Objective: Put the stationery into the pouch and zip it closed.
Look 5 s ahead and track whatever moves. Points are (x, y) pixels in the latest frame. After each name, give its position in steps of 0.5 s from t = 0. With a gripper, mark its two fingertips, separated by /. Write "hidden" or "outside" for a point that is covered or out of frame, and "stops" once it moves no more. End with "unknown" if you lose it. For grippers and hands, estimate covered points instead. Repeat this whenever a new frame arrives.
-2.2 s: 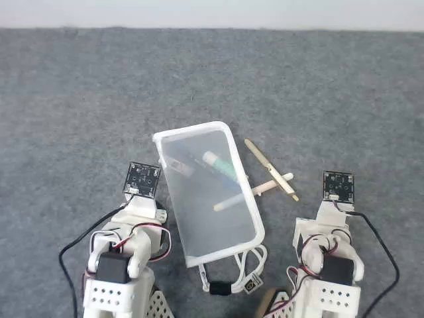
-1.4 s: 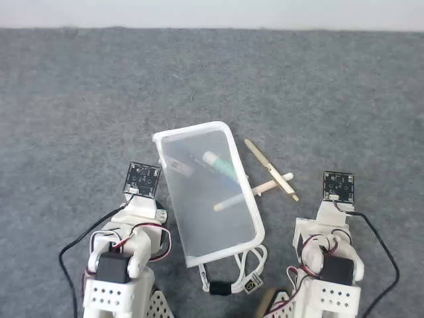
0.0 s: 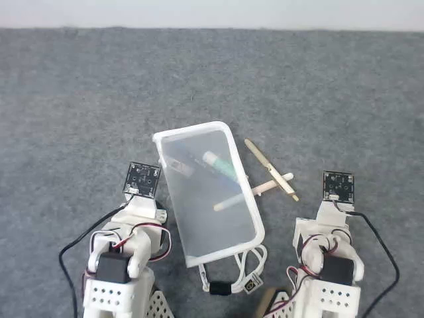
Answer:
white mesh zipper pouch: (208, 193) (208, 193) (208, 193) (208, 193) (208, 193) (208, 193) (208, 193) (208, 193) (208, 193) (178, 176) (165, 176)
right gripper: (319, 217)/(326, 217) (319, 217)/(326, 217) (319, 217)/(326, 217) (319, 217)/(326, 217) (309, 205)/(316, 205) (299, 193)/(306, 193) (269, 209)/(275, 206) (244, 224)/(250, 219) (244, 231)/(250, 227) (244, 201)/(250, 197) (232, 191)/(239, 187)

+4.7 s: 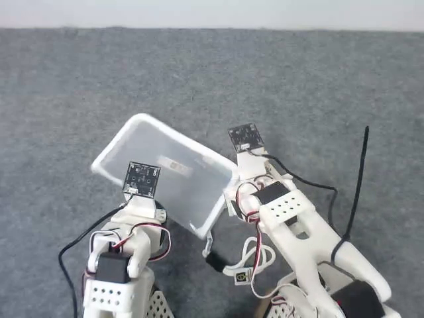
white mesh zipper pouch: (168, 175) (164, 176) (164, 176) (164, 176) (164, 176) (164, 176) (164, 176) (163, 176) (161, 176) (154, 176) (148, 176)
right gripper: (238, 192)/(245, 189) (228, 189)/(235, 186) (209, 219)/(215, 215) (210, 230)/(216, 225) (212, 241)/(217, 235) (212, 249)/(218, 244) (212, 246)/(217, 240) (215, 234)/(220, 229) (217, 219)/(222, 214) (220, 196)/(227, 192) (217, 193)/(223, 189)

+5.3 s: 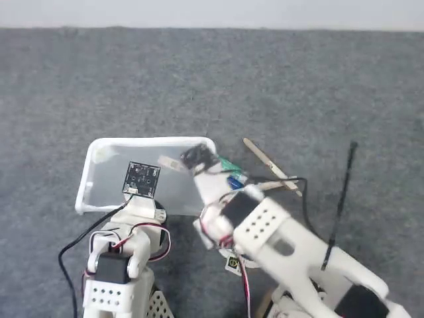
left gripper: (146, 206)/(152, 207) (146, 206)/(152, 207) (146, 206)/(152, 207) (146, 205)/(152, 207) (145, 202)/(151, 204) (144, 199)/(150, 201) (146, 205)/(152, 206) (103, 199)/(110, 198) (96, 193)/(110, 190) (92, 191)/(116, 186) (92, 191)/(117, 186)
right gripper: (207, 213)/(213, 208) (206, 227)/(212, 222) (212, 228)/(218, 223) (216, 222)/(222, 217) (212, 213)/(218, 208) (208, 204)/(213, 199) (187, 162)/(192, 157) (199, 186)/(211, 175) (209, 211)/(229, 194) (218, 234)/(240, 215) (217, 231)/(235, 216)

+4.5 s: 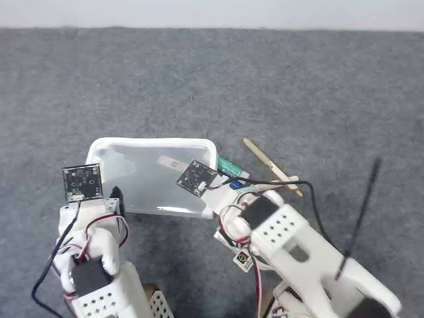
white mesh zipper pouch: (147, 176) (147, 176) (147, 176) (147, 176) (140, 164) (134, 152) (135, 147) (141, 151) (151, 152) (165, 151) (173, 147)
left gripper: (92, 191)/(116, 186) (92, 191)/(117, 186) (92, 191)/(117, 186) (92, 191)/(118, 186) (85, 186)/(121, 177) (78, 182)/(125, 168) (105, 169)/(157, 164) (131, 169)/(183, 175) (124, 172)/(175, 177) (103, 174)/(151, 172) (98, 176)/(147, 173)
right gripper: (218, 234)/(240, 215) (217, 231)/(235, 216) (216, 229)/(230, 217) (215, 226)/(225, 218) (201, 197)/(208, 191) (186, 169)/(192, 163) (182, 159)/(188, 154) (186, 162)/(192, 157) (186, 179)/(191, 173) (183, 200)/(188, 195) (183, 207)/(188, 201)

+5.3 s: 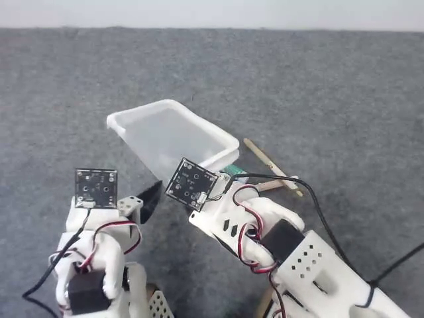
white mesh zipper pouch: (172, 142) (172, 139) (170, 135) (169, 132) (170, 131) (171, 131) (165, 131) (151, 133) (145, 134) (156, 135) (172, 139)
left gripper: (109, 178)/(162, 180) (130, 184)/(184, 193) (126, 174)/(177, 181) (122, 166)/(168, 170) (118, 166)/(148, 166) (114, 166)/(130, 163) (106, 166)/(122, 163) (90, 166)/(104, 162) (84, 167)/(99, 162) (89, 166)/(116, 162) (102, 166)/(143, 164)
right gripper: (186, 198)/(191, 192) (188, 192)/(193, 186) (188, 188)/(193, 182) (188, 183)/(193, 177) (189, 179)/(195, 174) (192, 175)/(197, 170) (197, 171)/(202, 165) (201, 167)/(206, 161) (204, 165)/(209, 160) (213, 165)/(219, 159) (219, 168)/(226, 162)

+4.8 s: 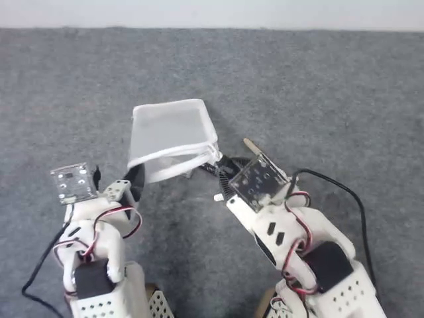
white mesh zipper pouch: (172, 137) (172, 142) (162, 150) (152, 150) (142, 149) stops
beige pen: (273, 167) (273, 167) (273, 167) hidden hidden hidden (273, 167) (273, 167) (271, 168) (268, 170) (262, 172)
left gripper: (97, 165)/(142, 162) (109, 167)/(145, 167) (111, 169)/(127, 170) (102, 170)/(117, 169) (93, 171)/(107, 168) stops
right gripper: (221, 165)/(228, 159) (216, 173)/(223, 166) (216, 177)/(237, 152) (220, 174)/(242, 153) (225, 172)/(248, 153) (235, 156)/(256, 140) (243, 149)/(262, 134) (247, 153)/(264, 140) (249, 156)/(263, 145) (251, 155)/(259, 149) (245, 156)/(252, 151)

